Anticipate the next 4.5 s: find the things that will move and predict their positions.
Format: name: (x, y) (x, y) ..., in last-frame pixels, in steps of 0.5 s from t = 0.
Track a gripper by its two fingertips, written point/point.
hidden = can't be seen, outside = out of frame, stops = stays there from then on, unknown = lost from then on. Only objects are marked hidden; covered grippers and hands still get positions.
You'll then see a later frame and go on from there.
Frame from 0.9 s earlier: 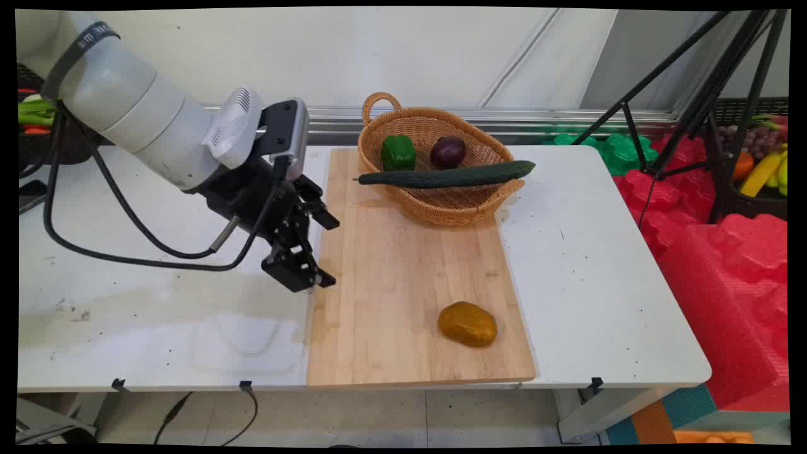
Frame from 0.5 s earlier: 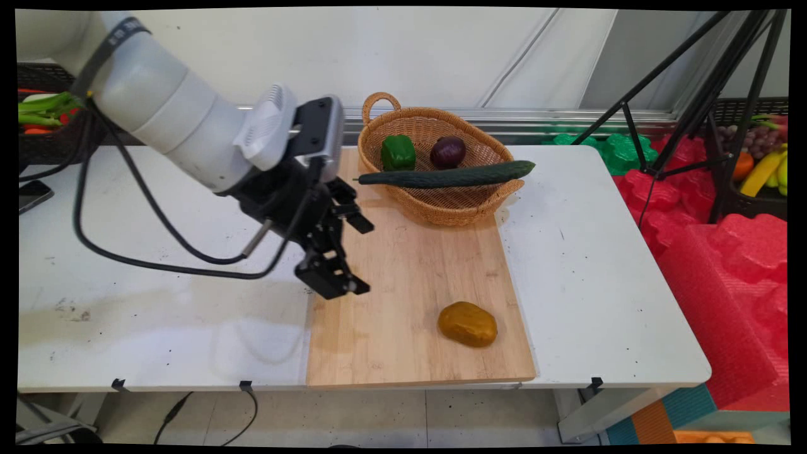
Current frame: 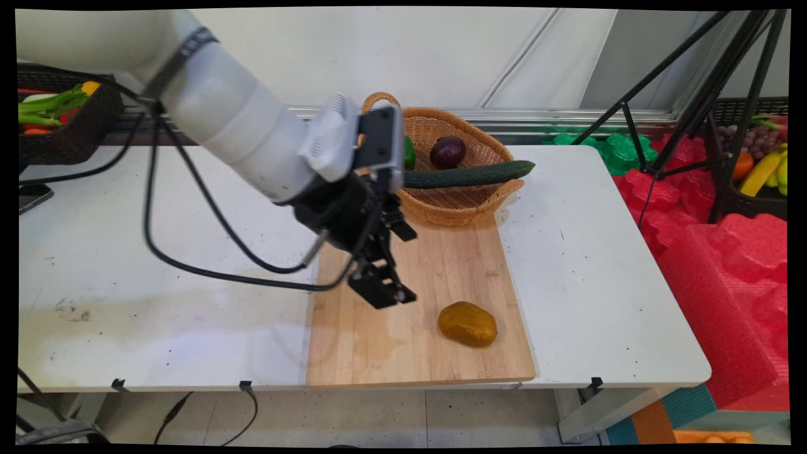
yellow-brown potato: (468, 324) (468, 324) (468, 324) (468, 324) (466, 325) (474, 318) (486, 271) (484, 194) (475, 120) (467, 107)
black robot gripper: (412, 298)/(414, 236) (455, 315)/(455, 255) (463, 333)/(462, 274) (465, 348)/(464, 291) (463, 344)/(463, 305) (469, 333)/(470, 301) (484, 287)/(484, 256) (487, 208)/(485, 180) (483, 130)/(478, 108) (478, 115)/(472, 95)

